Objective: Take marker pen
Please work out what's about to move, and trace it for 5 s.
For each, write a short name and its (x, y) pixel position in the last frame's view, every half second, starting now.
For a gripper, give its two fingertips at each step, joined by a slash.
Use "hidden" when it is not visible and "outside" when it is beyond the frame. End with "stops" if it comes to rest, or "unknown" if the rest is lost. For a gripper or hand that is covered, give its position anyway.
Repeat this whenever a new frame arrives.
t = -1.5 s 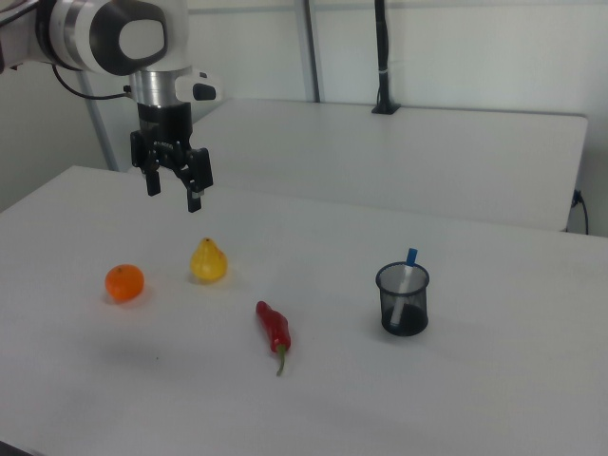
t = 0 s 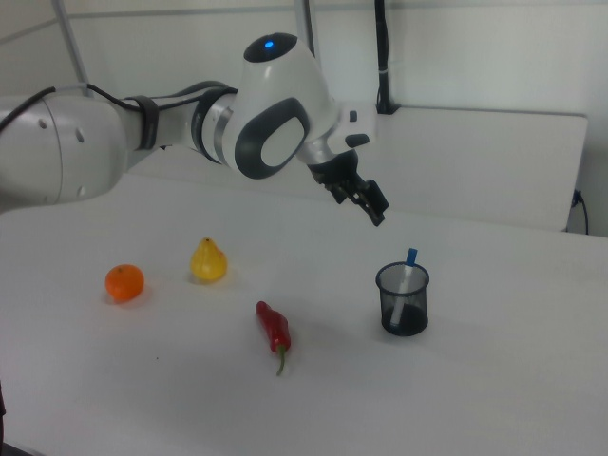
white marker pen with blue cap: (404, 287) (404, 287) (404, 287) (404, 287) (405, 287) (407, 285) (418, 263) (387, 254) (349, 246) (312, 238) (276, 249)
gripper: (379, 221)/(345, 201) (405, 236)/(370, 220) (416, 236)/(385, 228) (426, 246)/(394, 240) (425, 253)/(403, 250) (420, 250)/(412, 249) (434, 228)/(426, 227) (431, 202)/(425, 198) (406, 196)/(400, 191) (344, 206)/(338, 202) (294, 220)/(288, 216)

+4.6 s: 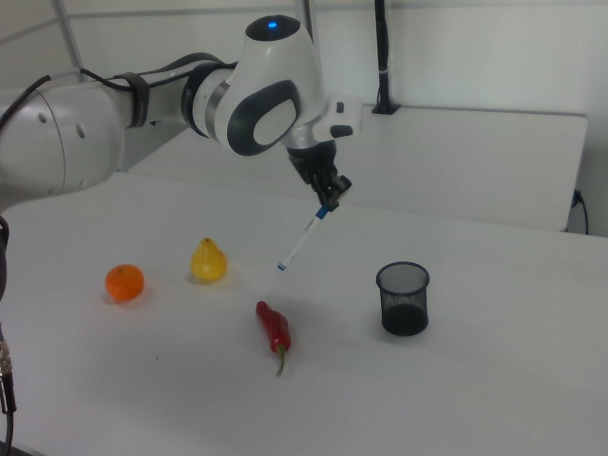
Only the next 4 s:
white marker pen with blue cap: (305, 237) (269, 252) (232, 268) (185, 282) (153, 295) (147, 310) (143, 321) stops
gripper: (333, 208)/(327, 203) (286, 223)/(280, 219) (263, 240)/(257, 237) (216, 254)/(209, 251) (174, 269)/(168, 266) (158, 281)/(148, 277) (152, 286)/(140, 282) (173, 257)/(142, 246) (187, 218)/(154, 204)

